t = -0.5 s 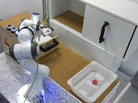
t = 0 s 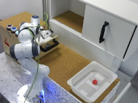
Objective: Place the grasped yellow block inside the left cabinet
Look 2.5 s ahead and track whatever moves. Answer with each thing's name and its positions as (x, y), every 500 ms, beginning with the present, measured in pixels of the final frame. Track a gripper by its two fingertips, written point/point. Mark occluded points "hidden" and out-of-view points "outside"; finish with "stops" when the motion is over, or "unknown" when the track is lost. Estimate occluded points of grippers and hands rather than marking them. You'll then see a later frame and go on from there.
yellow block: (36, 44) (36, 44) (37, 42) (39, 37) (46, 29) (54, 22)
gripper: (39, 39)/(34, 43) (39, 40)/(34, 43) (38, 40)/(36, 41) (41, 34)/(38, 35) (48, 26)/(46, 26) (56, 19)/(54, 19)

